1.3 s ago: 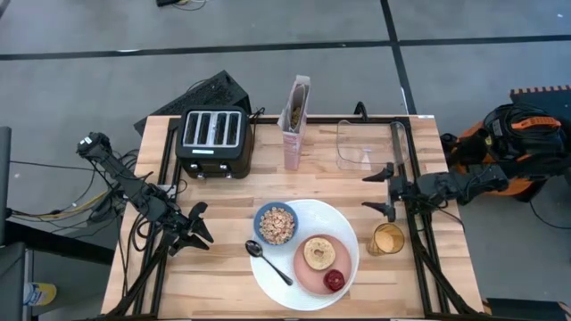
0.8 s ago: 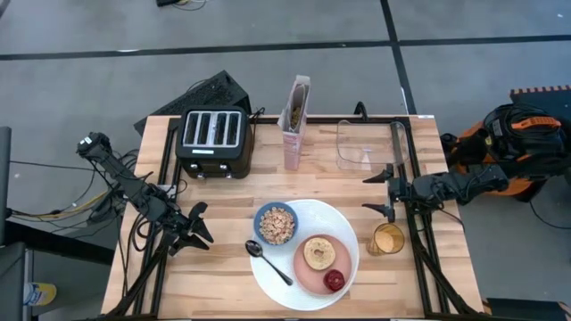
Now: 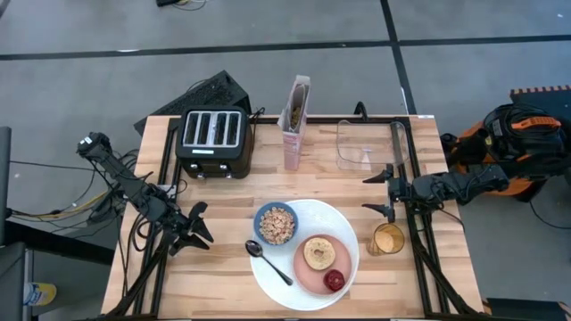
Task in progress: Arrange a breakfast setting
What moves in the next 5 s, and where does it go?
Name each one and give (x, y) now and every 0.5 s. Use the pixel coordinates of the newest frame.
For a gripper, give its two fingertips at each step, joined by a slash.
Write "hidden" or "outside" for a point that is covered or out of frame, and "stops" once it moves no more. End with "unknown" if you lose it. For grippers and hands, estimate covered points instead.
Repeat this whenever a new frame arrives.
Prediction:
robot's left gripper: (212, 244)/(209, 249) (217, 235)/(213, 242) (216, 237)/(212, 244) (206, 218)/(203, 226) (203, 181)/(204, 190) (215, 167)/(217, 175) (221, 166)/(224, 173) (225, 168)/(227, 175) (227, 174)/(228, 181) stops

